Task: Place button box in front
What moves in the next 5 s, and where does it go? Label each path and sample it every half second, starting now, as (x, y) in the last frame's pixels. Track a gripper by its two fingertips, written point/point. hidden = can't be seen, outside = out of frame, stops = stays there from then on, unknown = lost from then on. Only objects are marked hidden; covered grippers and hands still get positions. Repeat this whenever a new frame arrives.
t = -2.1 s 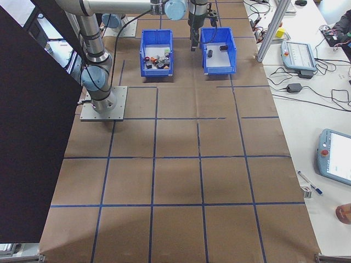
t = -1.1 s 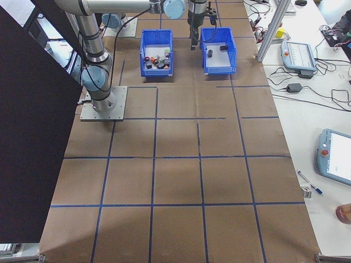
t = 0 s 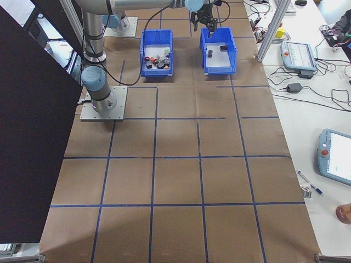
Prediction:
blue bin of colored buttons: (157, 53) (157, 53) (157, 53) (157, 53) (157, 53) (157, 53) (157, 53) (157, 53) (161, 51) (176, 44) (191, 38)
blue bin of black cylinders: (218, 51) (218, 51) (218, 51) (218, 51) (219, 51) (221, 48) (224, 46) (232, 49) (235, 57) (223, 72) (210, 86)
right gripper: (210, 36)/(195, 31) (212, 36)/(197, 32) (213, 35)/(198, 33) (213, 38)/(197, 37) (211, 42)/(196, 41) (210, 40)/(201, 39) (210, 37)/(206, 37) (216, 39)/(213, 39) (218, 47)/(215, 47) (205, 62)/(202, 62) (192, 78)/(189, 78)
left gripper: outside outside (167, 23)/(168, 19) (164, 27)/(166, 22) (158, 33)/(162, 28) (148, 37)/(157, 35) (139, 41)/(151, 41) (137, 45)/(149, 45) (142, 45)/(152, 45) (157, 38)/(164, 38) (172, 32)/(177, 32)

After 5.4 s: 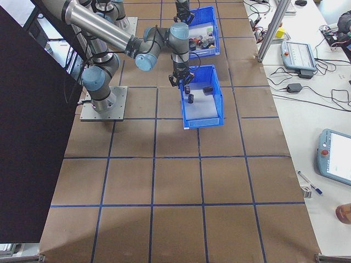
blue bin of colored buttons: (201, 33) (209, 40) (217, 46) (217, 48) (217, 50) (217, 51) stops
blue bin of black cylinders: (201, 97) (200, 97) (199, 97) (195, 97) (190, 93) (184, 84) (178, 76) (173, 68) (171, 61) (169, 58) (167, 59)
right gripper: (183, 89)/(180, 89) (182, 89)/(179, 89) (181, 90)/(178, 90) (177, 89)/(174, 89) (173, 85)/(170, 85) (168, 76)/(165, 76) (163, 67)/(160, 67) (159, 59)/(156, 59) (157, 52)/(154, 52) (156, 48)/(152, 48) (158, 49)/(149, 49)
left gripper: (183, 27)/(186, 27) (192, 35)/(195, 35) (200, 42)/(203, 42) (200, 44)/(204, 44) (200, 45)/(205, 45) outside outside outside outside outside outside

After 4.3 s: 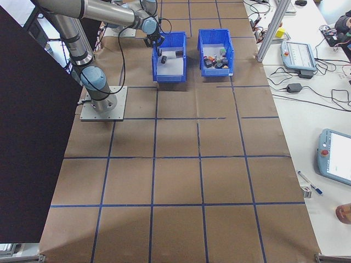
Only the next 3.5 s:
right gripper: (156, 48)/(153, 48) (157, 48)/(150, 48) (159, 49)/(148, 48) (167, 46)/(158, 43) (175, 44)/(168, 38) (179, 45)/(175, 39) (180, 49)/(179, 43) (181, 52)/(182, 46)

